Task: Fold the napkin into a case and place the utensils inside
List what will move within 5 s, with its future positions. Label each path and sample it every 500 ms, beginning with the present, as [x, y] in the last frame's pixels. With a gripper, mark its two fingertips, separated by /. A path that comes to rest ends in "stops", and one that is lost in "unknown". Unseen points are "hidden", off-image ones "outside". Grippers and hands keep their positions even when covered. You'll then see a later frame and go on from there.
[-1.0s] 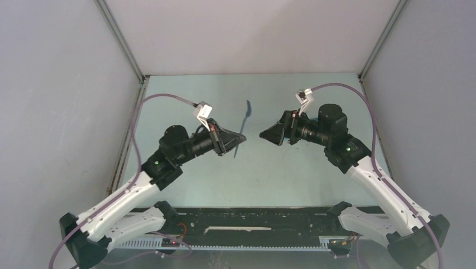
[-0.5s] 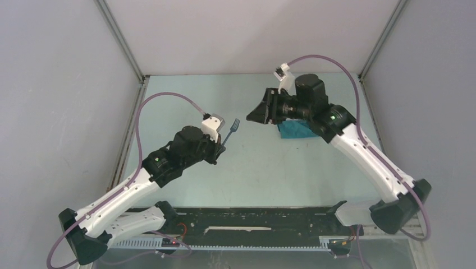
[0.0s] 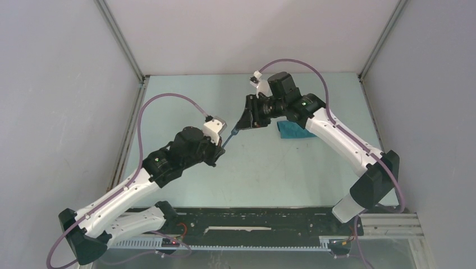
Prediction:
blue plastic fork: [228, 140] [229, 140] [230, 140] [231, 139] [300, 129] [320, 127] [320, 128] [319, 129] [315, 129] [313, 129] [308, 129]
robot's left gripper: [224, 150]/[224, 150] [224, 151]/[224, 151] [224, 151]/[224, 151] [224, 151]/[224, 151] [217, 147]/[229, 156] stops
robot's right gripper: [237, 128]/[242, 127] [237, 128]/[240, 128] [242, 127]/[246, 127] [239, 130]/[239, 130] [312, 119]/[312, 119] [358, 123]/[358, 123] [353, 128]/[353, 128] [345, 127]/[345, 127] [334, 128]/[334, 128] [332, 127]/[332, 127] [324, 125]/[324, 125]

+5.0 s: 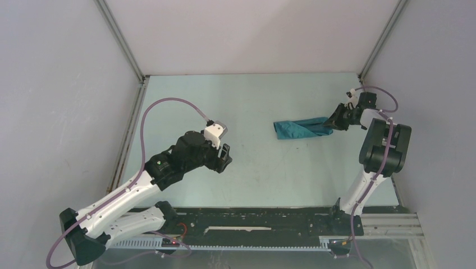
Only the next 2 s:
robot's left gripper: [219, 150]/[231, 159] [219, 150]/[231, 159] [219, 150]/[231, 159] [216, 148]/[229, 156] [149, 110]/[170, 115]
robot's right gripper: [324, 124]/[324, 125] [325, 126]/[328, 128] [324, 126]/[330, 130] [303, 112]/[323, 114] [324, 126]/[345, 120]

